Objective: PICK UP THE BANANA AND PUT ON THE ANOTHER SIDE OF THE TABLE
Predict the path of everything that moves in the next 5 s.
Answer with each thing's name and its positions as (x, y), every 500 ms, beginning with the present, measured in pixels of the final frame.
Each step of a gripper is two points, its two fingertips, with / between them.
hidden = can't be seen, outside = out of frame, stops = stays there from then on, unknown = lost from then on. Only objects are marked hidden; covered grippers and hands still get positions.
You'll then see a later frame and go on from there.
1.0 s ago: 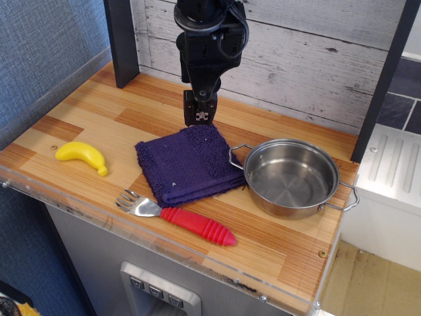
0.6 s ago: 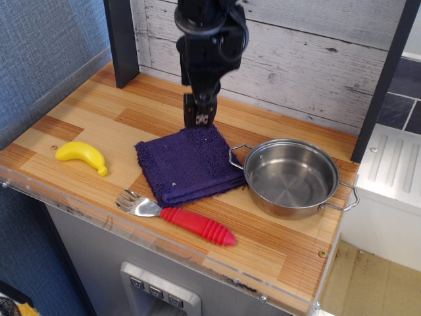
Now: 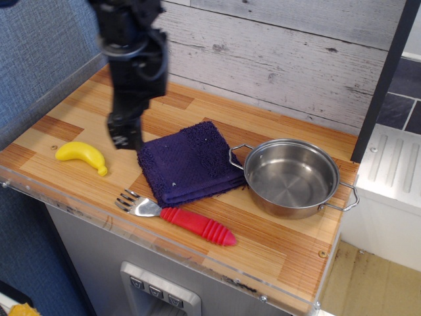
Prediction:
yellow toy banana: (82, 155) (82, 155) (82, 155) (83, 154) (83, 154) (98, 133) (114, 85) (137, 81) (155, 92) (166, 102) (168, 104)
black robot gripper: (127, 149)/(136, 130) (86, 152)/(98, 134) (59, 165)/(72, 147) (67, 161)/(76, 146) (69, 160)/(75, 150) (83, 141)/(89, 131) (97, 96)/(103, 86) (122, 91)/(126, 82) (140, 100)/(145, 91) (149, 110)/(153, 99) (153, 117)/(157, 98)

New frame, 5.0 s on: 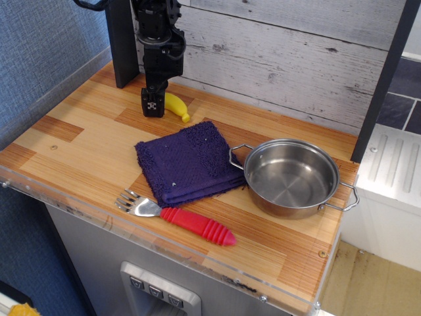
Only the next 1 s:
black robot gripper: (153, 117)/(157, 98) (154, 103)/(158, 85) (134, 68)/(139, 53)

